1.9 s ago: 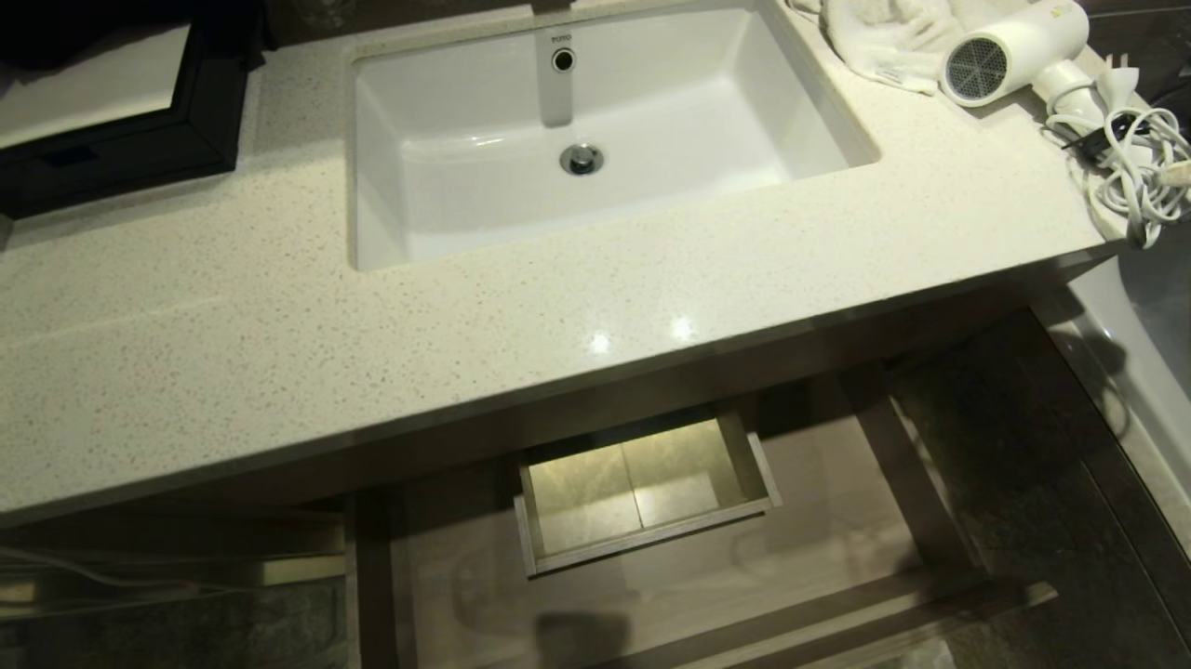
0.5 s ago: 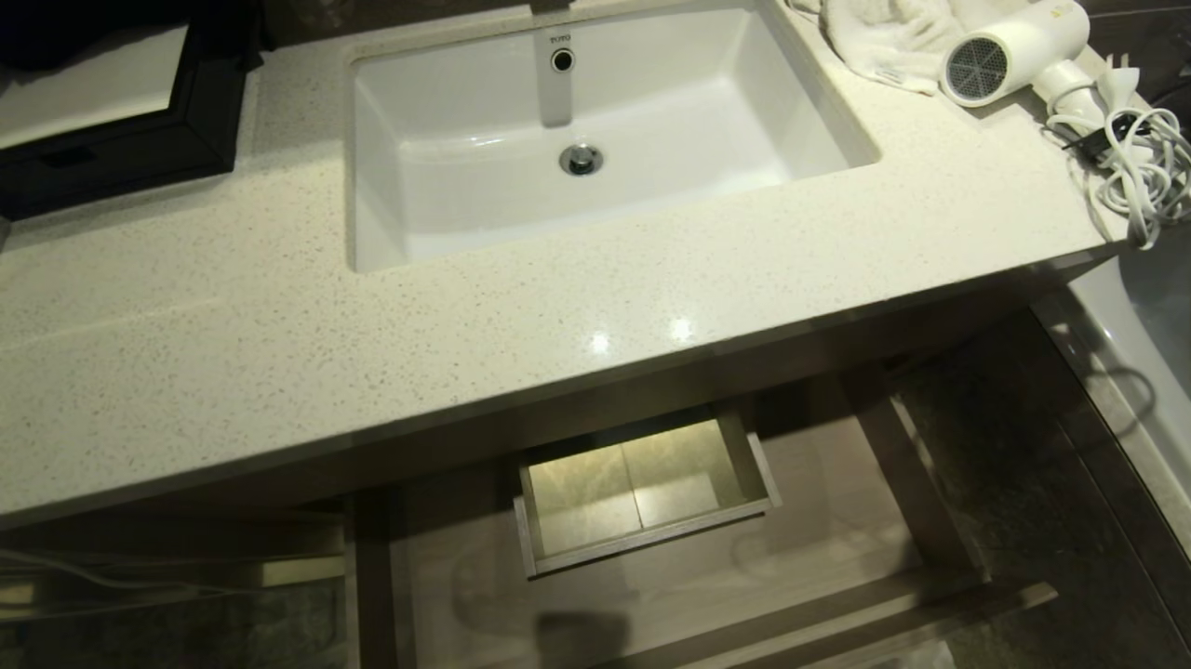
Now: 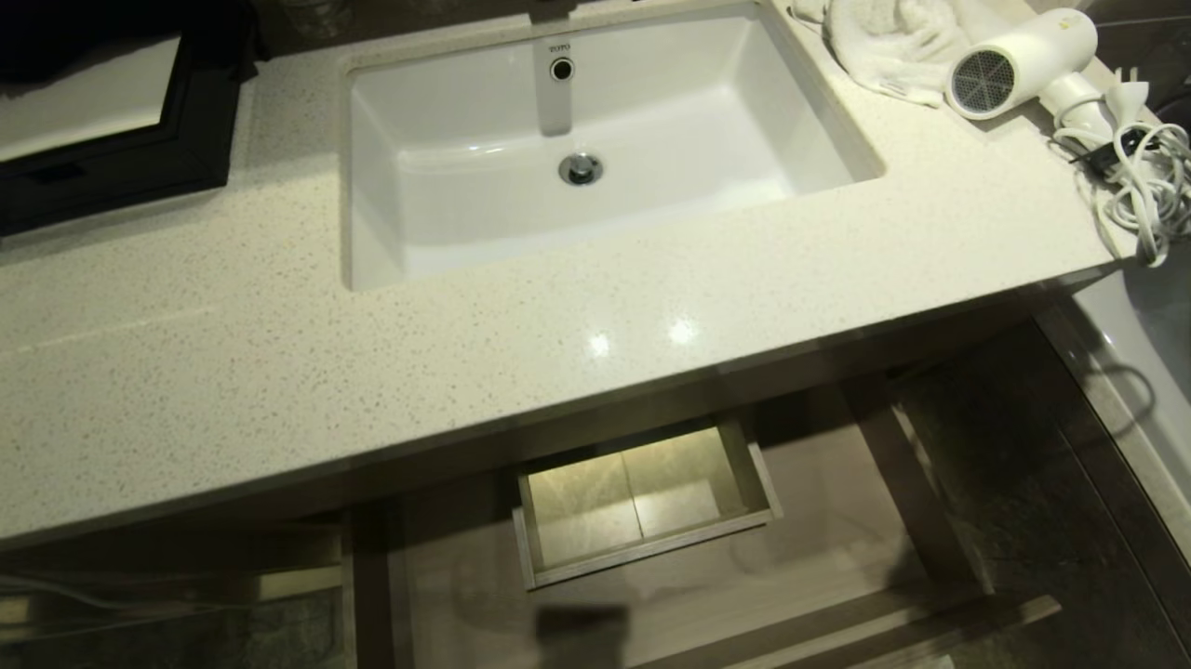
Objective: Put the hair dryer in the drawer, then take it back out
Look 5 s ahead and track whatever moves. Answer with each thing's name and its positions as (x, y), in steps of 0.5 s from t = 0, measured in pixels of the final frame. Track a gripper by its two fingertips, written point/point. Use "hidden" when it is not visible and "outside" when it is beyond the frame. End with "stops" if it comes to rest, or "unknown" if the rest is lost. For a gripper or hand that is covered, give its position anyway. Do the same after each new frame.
robot's right gripper: outside outside (1163, 159)/outside (1141, 177)/outside (1108, 198)/(1181, 171) (1094, 204)/(1165, 177) (1094, 203)/(1166, 176) (1102, 196)/(1158, 175) (1115, 187)/(1153, 172) (1132, 173)/(1171, 157) (1169, 144)/outside

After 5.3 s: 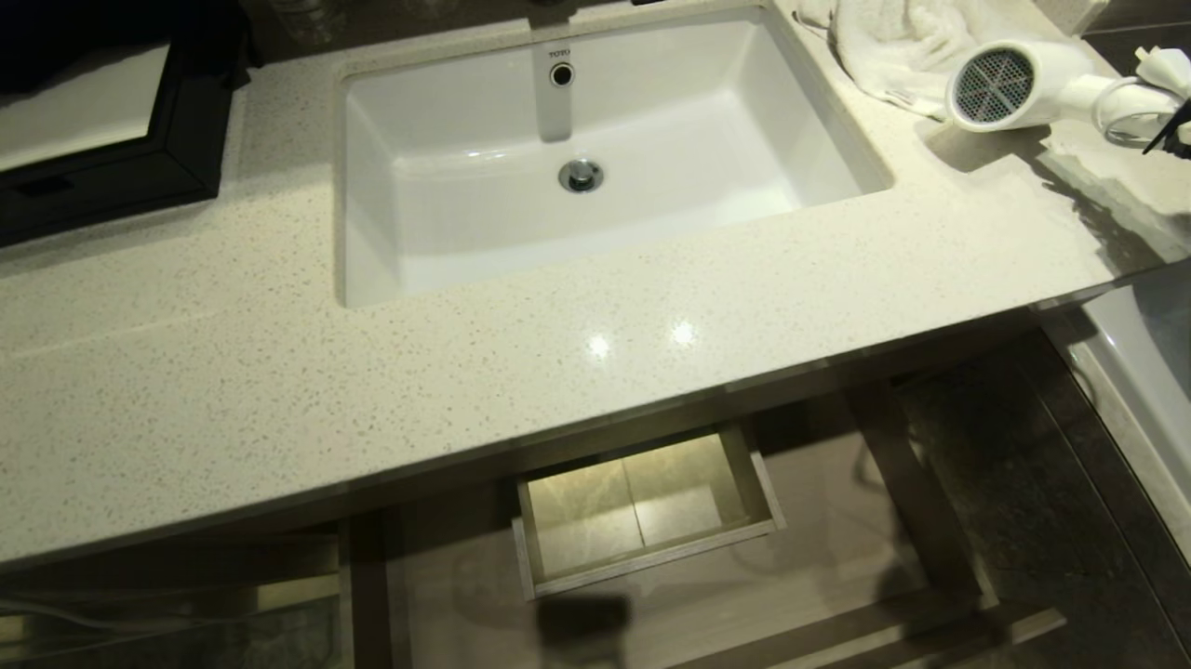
white hair dryer: (1076, 93) (1090, 100) (1112, 105) (1138, 110) (1150, 117) (1155, 119) (1156, 149) (1150, 234) (1145, 319) (1131, 349) (1113, 342)
wooden drawer: (666, 561) (666, 561) (666, 561) (666, 561) (665, 551) (661, 511) (656, 470) (652, 436) (647, 402) (646, 387) (646, 385)

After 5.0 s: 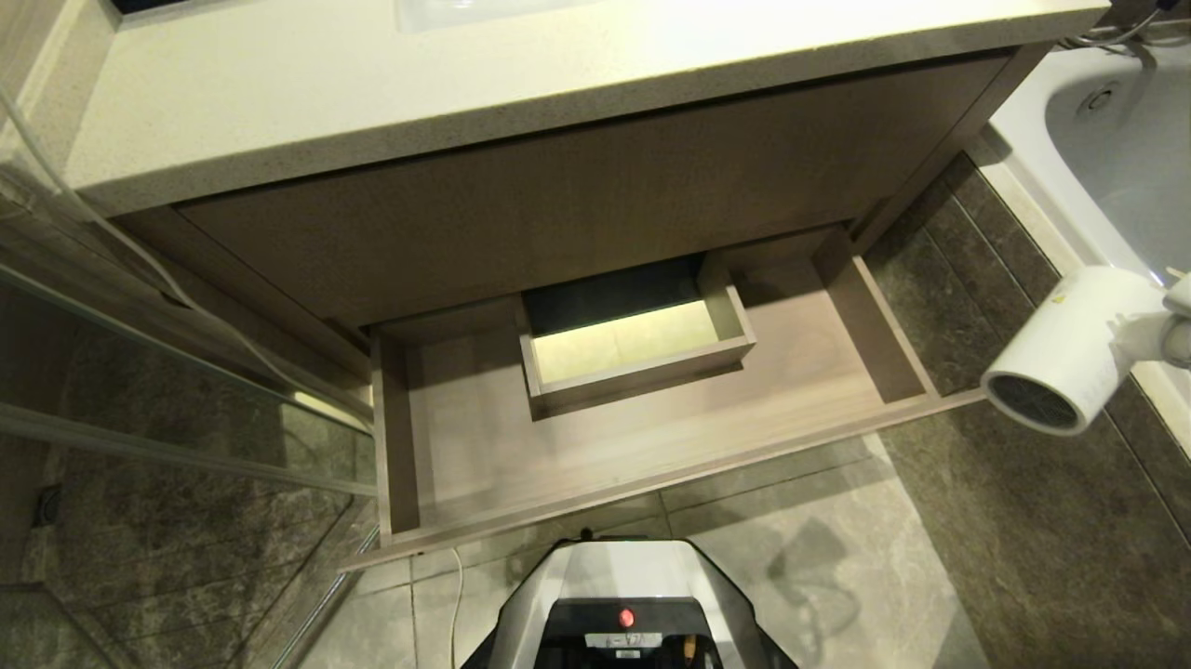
white hair dryer: (1113, 342) (1156, 451) (1131, 407) (1121, 384) (1115, 381) (1108, 389) (1060, 334) (1014, 304) (968, 291) (904, 260) (892, 276)
wooden drawer: (646, 385) (651, 378) (651, 366) (657, 377) (661, 391) (665, 401) stops
robot's right gripper: outside outside outside outside outside outside outside (1179, 216)/(1189, 211) (1073, 195)/(1081, 190) (969, 187)/(976, 183) (921, 218)/(927, 215)

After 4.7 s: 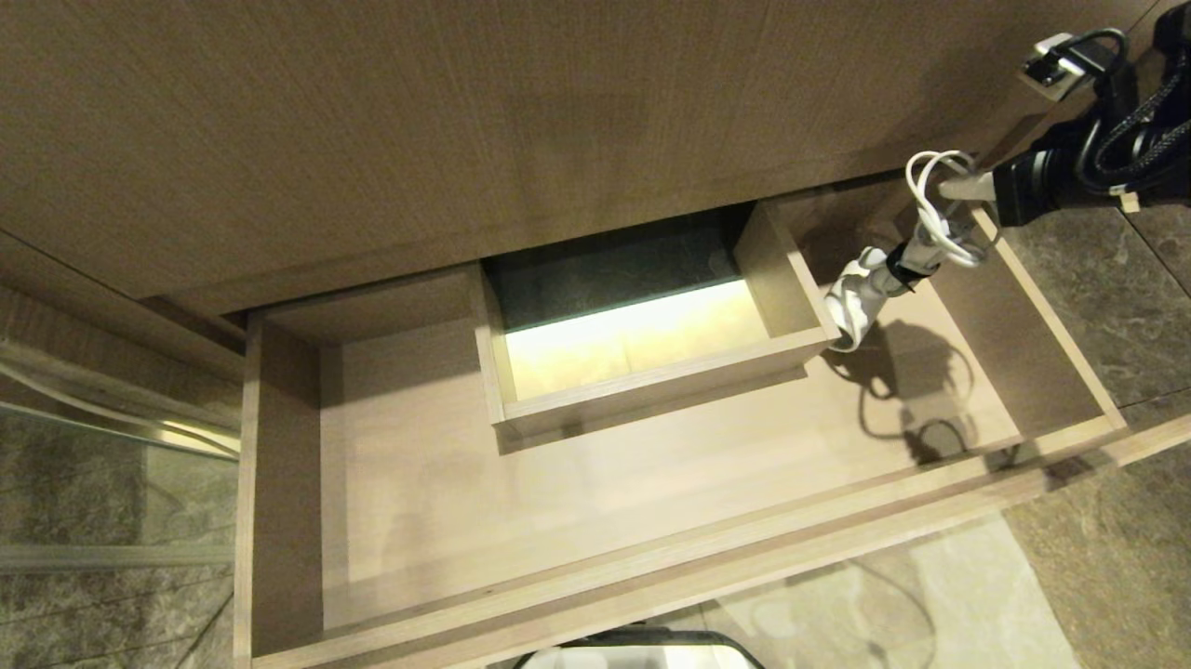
white hair dryer: (890, 271) (894, 279) (899, 285) (909, 297) (923, 342) (923, 342) (923, 342) (923, 342) (923, 342) (923, 342) (908, 317)
robot's right gripper: (945, 188)/(952, 185) (923, 222)/(929, 218) (962, 238)/(969, 235) (970, 248)/(986, 239) (963, 260)/(1013, 233) (1001, 259)/(1046, 235) (1133, 365)/(1136, 363) outside (1155, 562)/(1157, 561) (1121, 521)/(1123, 520) (1092, 460)/(1095, 459)

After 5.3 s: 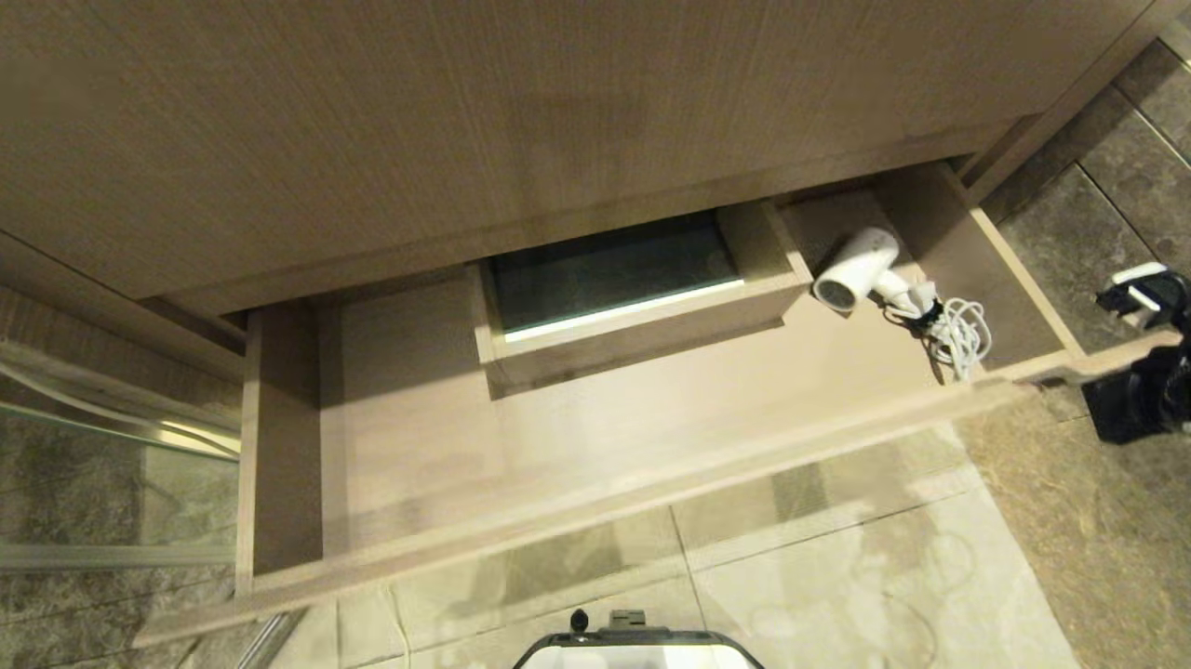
white hair dryer: (893, 292) (869, 200) hidden hidden hidden hidden hidden hidden hidden hidden hidden
wooden drawer: (649, 364) (616, 284) (606, 260) (605, 255) (525, 263) (448, 284) (443, 286) (517, 264) (612, 256) (622, 256) (641, 255)
robot's right gripper: (1073, 379)/(1075, 379) (1066, 284)/(1069, 284) (1093, 354)/(1095, 353) (1142, 362)/(1145, 361) (1183, 381)/(1187, 380) (1184, 381)/(1188, 380) (1182, 384)/(1186, 383) (1183, 384)/(1187, 383) (1184, 384)/(1188, 383) (1189, 392)/outside outside

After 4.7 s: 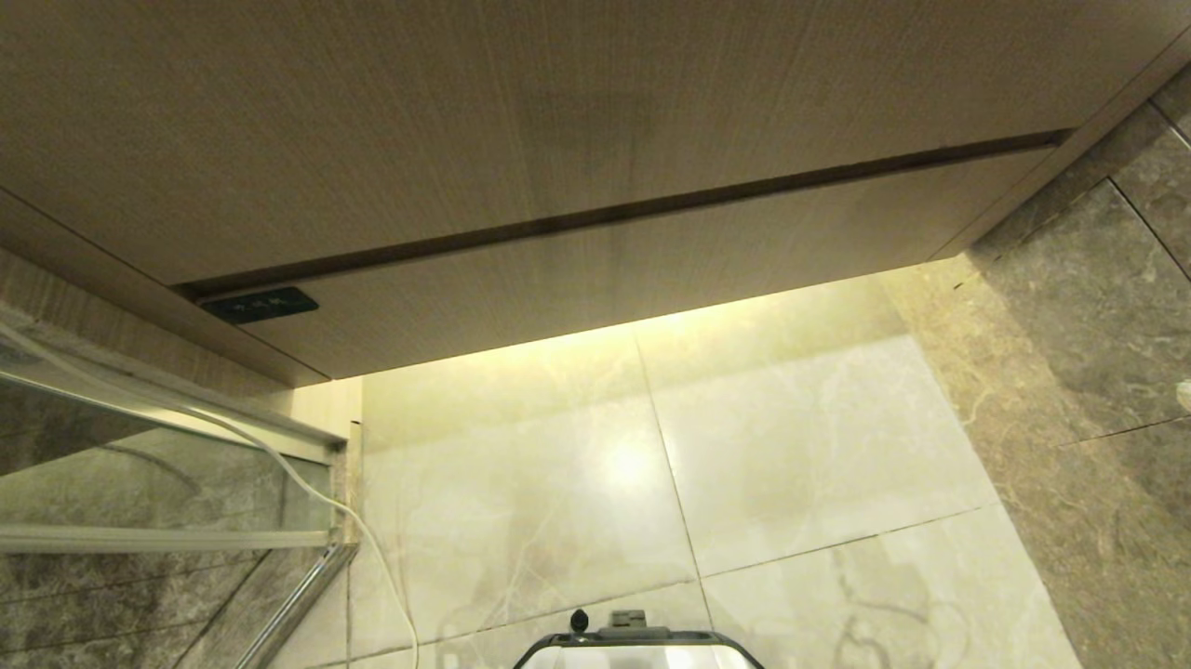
wooden drawer: (622, 256) (659, 255) (724, 264) (767, 269) stops
robot's right gripper: outside outside outside outside (1049, 429)/(1074, 400) (902, 410)/(934, 318) (878, 373)/(896, 271) (861, 353)/(888, 256) (838, 326)/(869, 234) (821, 319)/(851, 232) (824, 356)/(847, 272)

